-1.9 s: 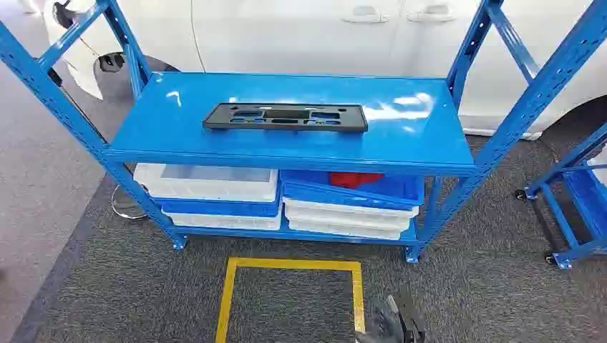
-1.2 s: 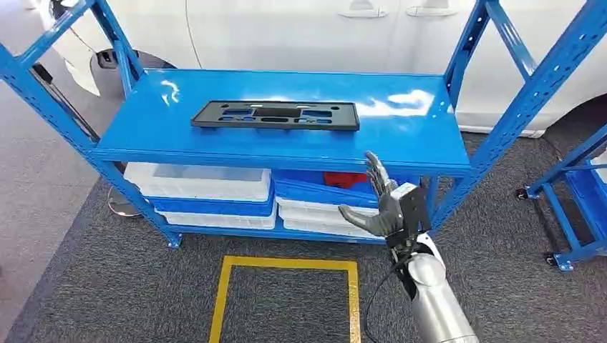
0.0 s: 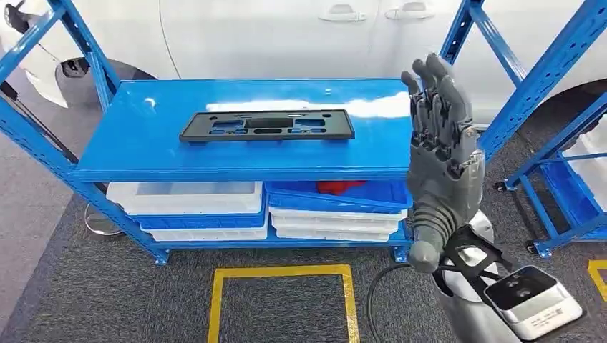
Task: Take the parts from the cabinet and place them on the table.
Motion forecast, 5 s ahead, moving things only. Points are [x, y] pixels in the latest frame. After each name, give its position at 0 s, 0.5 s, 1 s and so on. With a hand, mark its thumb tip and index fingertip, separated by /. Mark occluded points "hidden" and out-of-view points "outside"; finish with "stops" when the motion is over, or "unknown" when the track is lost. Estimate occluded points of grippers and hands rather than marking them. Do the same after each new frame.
black license plate holder: [267, 125] [256, 134] [265, 150] [268, 165] [261, 179] [254, 192] [255, 199] [250, 200] [254, 199] [250, 199] [258, 200]
right robot hand: [422, 265]/[433, 55] [477, 259]/[413, 58] [468, 245]/[397, 62] [435, 241]/[368, 84] [366, 253]/[317, 133] [298, 264]/[267, 182] [243, 281]/[216, 226] [211, 285]/[171, 237] [214, 254]/[179, 214] [232, 227]/[209, 199] [242, 218]/[223, 193]

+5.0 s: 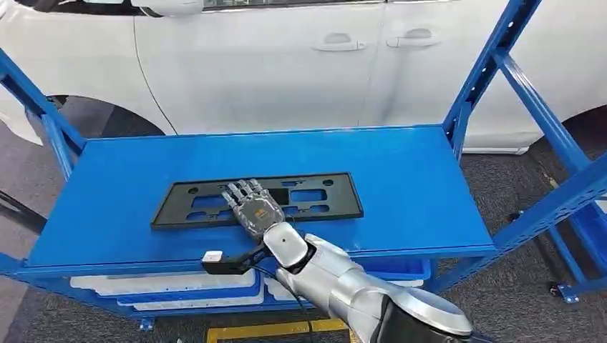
black license plate holder: [258, 200] [266, 202] [257, 192] [246, 153] [301, 146] [304, 155] [281, 181] [276, 183] [275, 177] [273, 172] [281, 192]
right robot hand: [242, 218]/[223, 193] [250, 214]/[233, 200] [246, 201]/[227, 182] [257, 158]/[244, 126] [336, 179]/[309, 138] [350, 208]/[316, 173] [342, 215]/[309, 183] [343, 208]/[312, 177] [346, 198]/[316, 168] [349, 188]/[320, 158] [351, 197]/[322, 174]

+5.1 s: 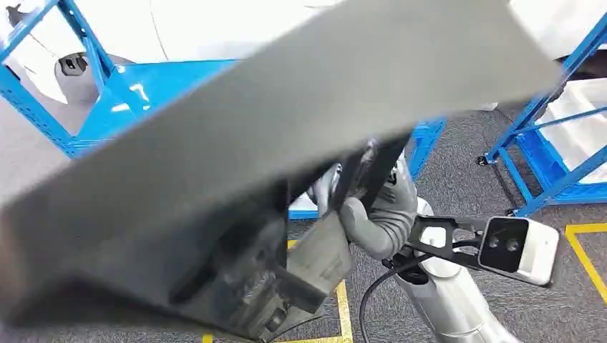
black license plate holder: [283, 197] [313, 213] [432, 242] [436, 275] [467, 282] [439, 256] [325, 168] [285, 149] [267, 138] [280, 127] [290, 126]
right robot hand: [351, 200]/[322, 178] [358, 237]/[337, 201] [398, 232]/[353, 190] [403, 270]/[366, 237] [413, 298]/[375, 273] [435, 245]/[398, 226] [388, 179]/[364, 167] [347, 159]/[330, 132] [333, 145]/[320, 115] [348, 132]/[329, 104] [355, 132]/[336, 105]

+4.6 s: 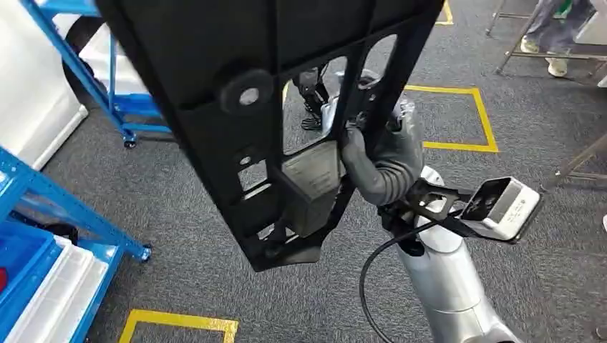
black license plate holder: [285, 125] [292, 127] [299, 128] [303, 132] [310, 136] [321, 138] [325, 133] [328, 129] [320, 128] [313, 119] [315, 118]
right robot hand: [352, 129]/[332, 102] [356, 132]/[337, 106] [361, 136]/[341, 109] [363, 140]/[345, 114] [368, 145]/[351, 118] [376, 151]/[358, 121] [380, 148]/[363, 119] [384, 145]/[366, 117] [380, 142]/[362, 114] [375, 133]/[358, 106] [377, 130]/[360, 103]

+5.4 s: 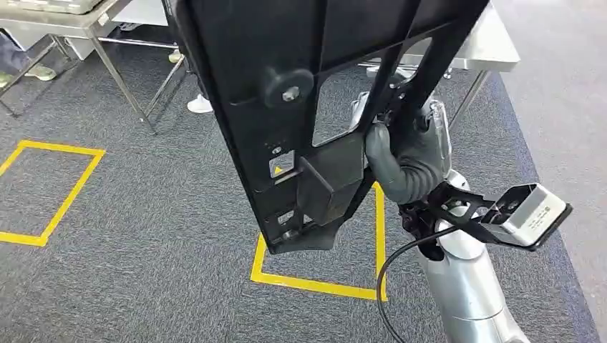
black license plate holder: [314, 114] [318, 120] [324, 118] [331, 114] [338, 112] [345, 113] [352, 113] [345, 110] [328, 104] [323, 112] [342, 119]
right robot hand: [377, 125]/[360, 99] [380, 134]/[363, 106] [386, 132]/[368, 104] [392, 128]/[373, 99] [397, 127]/[378, 99] [401, 130]/[381, 100] [405, 132]/[385, 102] [398, 126]/[379, 99] [383, 116]/[368, 95] [378, 122]/[363, 100] [396, 135]/[378, 108]

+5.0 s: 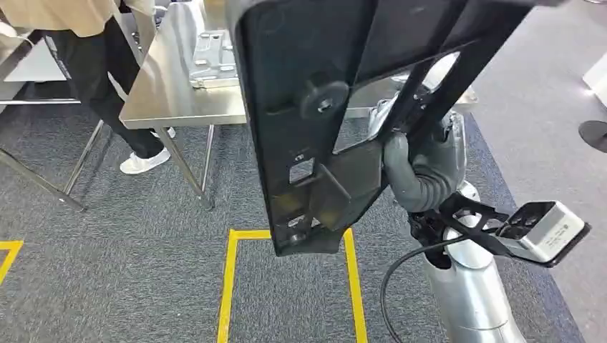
black license plate holder: [342, 119] [339, 121] [343, 121] [344, 121] [344, 123] [316, 119] [305, 110] [294, 95] [282, 81] [281, 83] [284, 88]
right robot hand: [396, 135]/[378, 108] [392, 135]/[374, 110] [396, 135]/[377, 110] [396, 135]/[377, 110] [396, 136]/[378, 112] [371, 130]/[365, 104] [372, 116]/[364, 90] [369, 93]/[362, 67] [367, 71]/[361, 44] [360, 77]/[356, 49] [363, 83]/[358, 56]

